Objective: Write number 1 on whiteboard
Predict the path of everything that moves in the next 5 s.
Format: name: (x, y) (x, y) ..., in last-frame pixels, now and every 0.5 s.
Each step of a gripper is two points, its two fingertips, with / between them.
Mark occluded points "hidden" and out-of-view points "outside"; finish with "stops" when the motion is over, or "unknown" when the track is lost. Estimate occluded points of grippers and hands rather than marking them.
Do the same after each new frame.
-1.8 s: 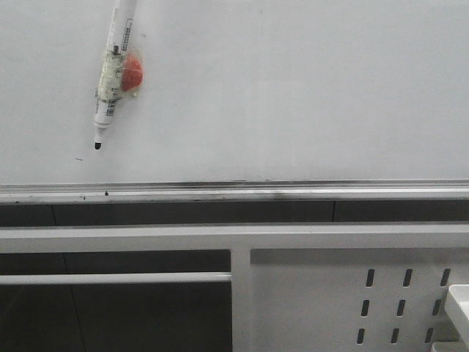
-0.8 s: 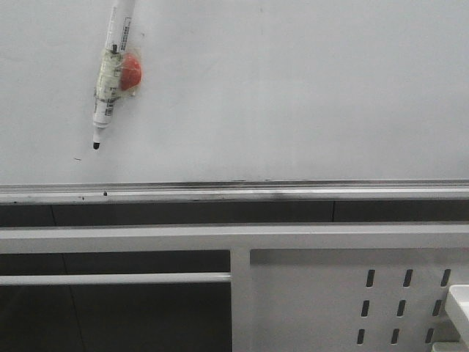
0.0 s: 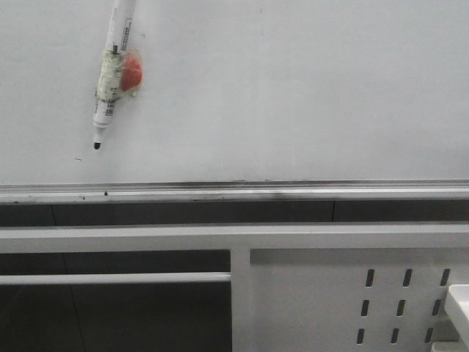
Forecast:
white marker with red magnet: (115, 67) (115, 67) (115, 67) (115, 67) (115, 67) (115, 67) (114, 67) (138, 75) (189, 118) (235, 108) (244, 98)
left gripper: outside outside outside outside (107, 89)/(75, 78) (136, 111)/(89, 101) (133, 107)/(96, 99) (148, 119)/(125, 111) (176, 167)/(161, 145) (202, 155)/(192, 124) (206, 144)/(198, 111)
right gripper: outside outside outside outside outside outside outside outside outside (372, 34)/(410, 22) (258, 81)/(295, 70)

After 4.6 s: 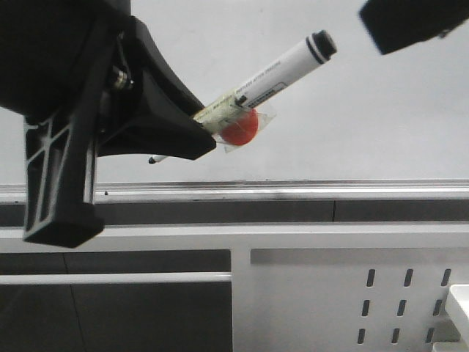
white marker with red magnet: (245, 102) (244, 98) (247, 89) (250, 80) (257, 76) (264, 48) (319, 14) (370, 1) (359, 13) (341, 74) (308, 95)
left gripper: (208, 149)/(199, 116) (205, 143)/(197, 110) (210, 135)/(201, 101) (214, 127)/(205, 92) (217, 125)/(210, 89) (183, 103)/(165, 38) outside outside outside outside outside
right gripper: (372, 34)/(410, 22) (230, 92)/(267, 82) (245, 85)/(271, 76) (259, 77)/(275, 70) (267, 76)/(279, 69) (275, 48)/(287, 41) (356, 9)/(367, 7) outside outside (352, 76)/(362, 70) (318, 94)/(329, 87)

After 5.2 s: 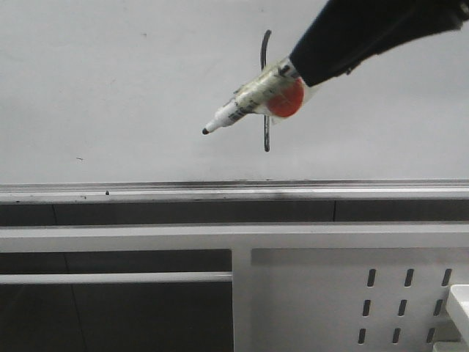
white marker with red magnet: (288, 76) (231, 62) (225, 59) (220, 57) (214, 55) (193, 62) (88, 45) (96, 73) (104, 100) (104, 109) (103, 108)
left gripper: outside (124, 99)/(114, 59) (145, 108)/(132, 70) (166, 116)/(150, 80) (187, 125)/(168, 91) (178, 128)/(158, 103) (103, 97)/(77, 89) (115, 122)/(89, 116) (128, 146)/(101, 142) (135, 152)/(106, 149) (129, 152)/(99, 149)
right gripper: (300, 72)/(311, 65) (242, 56)/(254, 49) (237, 53)/(249, 46) (232, 49)/(244, 42) (226, 45)/(239, 39) outside outside outside outside outside outside

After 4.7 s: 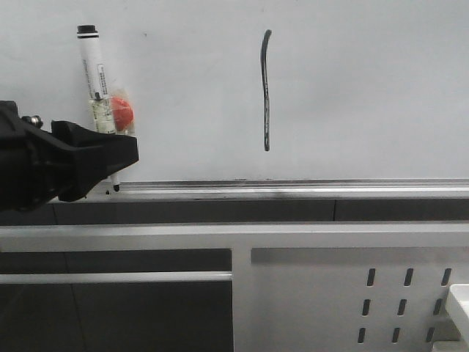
left gripper: (136, 149)/(106, 146) (123, 154)/(95, 151) (110, 159)/(84, 155) (99, 180)/(73, 176) (87, 206)/(61, 202) outside outside outside outside outside outside

